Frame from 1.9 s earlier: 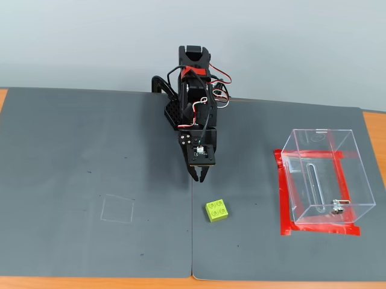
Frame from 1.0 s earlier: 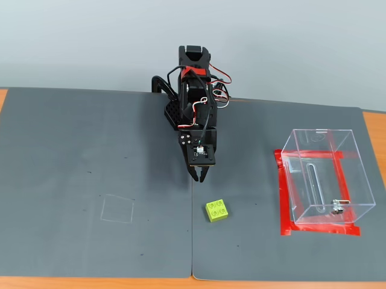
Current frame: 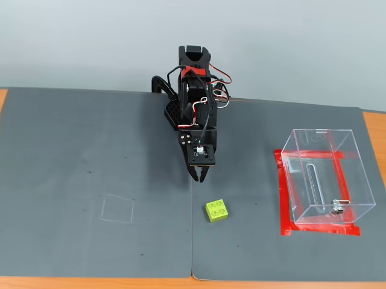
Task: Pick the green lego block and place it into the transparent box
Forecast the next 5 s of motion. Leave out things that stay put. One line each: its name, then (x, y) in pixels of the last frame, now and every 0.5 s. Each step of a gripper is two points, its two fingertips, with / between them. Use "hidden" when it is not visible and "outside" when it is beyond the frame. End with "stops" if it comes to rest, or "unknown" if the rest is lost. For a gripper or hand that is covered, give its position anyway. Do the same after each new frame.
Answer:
gripper: (198, 183)/(198, 183) (198, 183)/(198, 183) (198, 183)/(198, 183) (197, 183)/(197, 183) (198, 183)/(197, 183) (208, 181)/(208, 181) (209, 176)/(197, 178) (209, 179)/(183, 182) (214, 194)/(188, 201) (226, 194)/(203, 204) (227, 199)/(203, 210)

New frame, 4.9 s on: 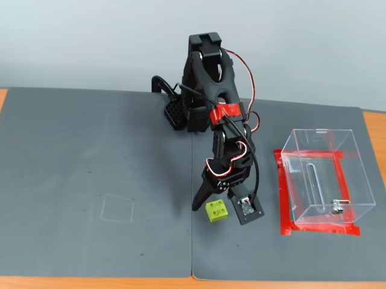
green lego block: (217, 210) (217, 210) (217, 210) (218, 211) (219, 211) (220, 212) (228, 210) (255, 198) (292, 171) (320, 148) (331, 143)
gripper: (227, 198)/(203, 209) (226, 202)/(203, 213) (225, 206)/(202, 216) (225, 208)/(202, 218) (225, 209)/(203, 220) (224, 210)/(215, 214) (229, 211)/(220, 215) (260, 201)/(252, 207) (294, 175)/(288, 181) (327, 143)/(324, 151) (337, 139)/(337, 147)

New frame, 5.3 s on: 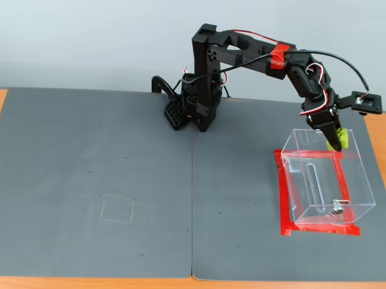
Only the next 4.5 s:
green lego block: (338, 139) (323, 165) (313, 181) stops
gripper: (338, 140)/(338, 148) (338, 140)/(338, 150) (337, 145)/(335, 155) (299, 165)/(299, 165) (234, 173)/(234, 173) (212, 175)/(212, 175) (204, 182)/(204, 182) stops

